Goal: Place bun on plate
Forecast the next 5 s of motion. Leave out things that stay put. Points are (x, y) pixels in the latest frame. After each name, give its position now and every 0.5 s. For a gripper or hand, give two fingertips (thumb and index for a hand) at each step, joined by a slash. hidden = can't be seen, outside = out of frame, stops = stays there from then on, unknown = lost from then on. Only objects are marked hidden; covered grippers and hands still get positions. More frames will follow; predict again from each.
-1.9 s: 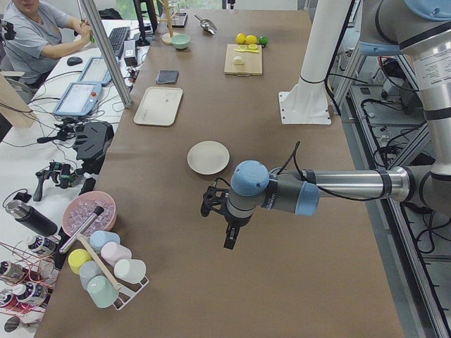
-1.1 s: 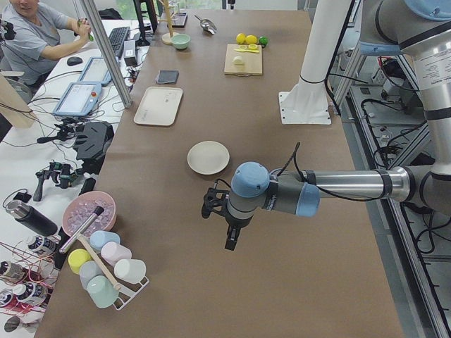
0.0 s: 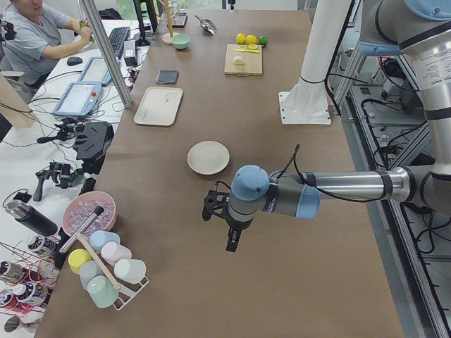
round cream plate: (209, 158) (209, 158) (209, 158) (209, 158) (209, 158) (209, 158) (209, 158) (209, 158) (214, 137) (219, 114) (222, 104)
robot's left gripper: (230, 246)/(236, 221) (230, 247)/(236, 222) (230, 245)/(237, 220) (224, 231)/(230, 207) (205, 200)/(212, 181) (204, 181)/(209, 165) (204, 181)/(209, 168) (206, 179)/(209, 171) (207, 161)/(207, 160) (215, 126)/(215, 125) (225, 114)/(225, 113)
robot's right gripper: (233, 9)/(230, 3) (233, 9)/(230, 4) (234, 9)/(231, 4) (236, 10)/(233, 5) (236, 10)/(234, 6) (236, 11)/(234, 7) (236, 11)/(234, 7) (236, 11)/(234, 7) (236, 11)/(234, 7) (234, 11)/(232, 7) (229, 17)/(227, 14)

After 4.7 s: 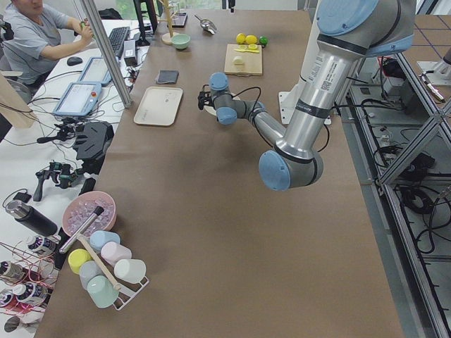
small pale bun: (238, 61) (238, 61) (238, 61) (238, 61) (238, 61) (238, 61) (237, 61) (231, 75) hidden hidden hidden
robot's left gripper: (221, 119)/(221, 118) (224, 113)/(224, 112) (223, 113)/(223, 112) (222, 114)/(223, 109) (221, 116)/(223, 103) (221, 117)/(222, 103) (221, 116)/(222, 102) (215, 125)/(217, 109) (213, 147)/(216, 131) stops
robot's right gripper: (233, 12)/(231, 8) (228, 22)/(226, 18) (229, 43)/(229, 38) (235, 59)/(235, 52) (237, 63)/(237, 57) (237, 63)/(237, 60) (235, 63)/(235, 61) (229, 73)/(229, 71) (224, 96)/(224, 93) (226, 102)/(226, 99) (227, 103)/(227, 99)

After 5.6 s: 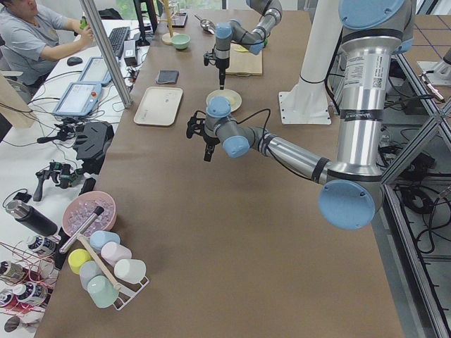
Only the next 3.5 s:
hand on the left: (87, 28)/(92, 30) (80, 23)/(84, 24) (67, 16)/(73, 18) (53, 14)/(59, 18) (48, 15)/(54, 19) (55, 16)/(61, 20) (62, 18)/(68, 21) (66, 19)/(73, 21)
hand on the right: (82, 24)/(86, 29) (76, 30)/(80, 34) (68, 42)/(71, 45) (63, 45)/(67, 49) (63, 43)/(66, 48) (66, 37)/(70, 42) (70, 31)/(74, 37) (72, 27)/(76, 33)
robot's left gripper: (207, 160)/(212, 143) (205, 206)/(213, 186) (217, 236)/(223, 213) (216, 236)/(222, 213) (210, 222)/(214, 198) (208, 214)/(213, 191) stops
robot's right gripper: (221, 89)/(222, 81) (212, 46)/(211, 40) (220, 20)/(218, 14) (227, 11)/(225, 5) stops

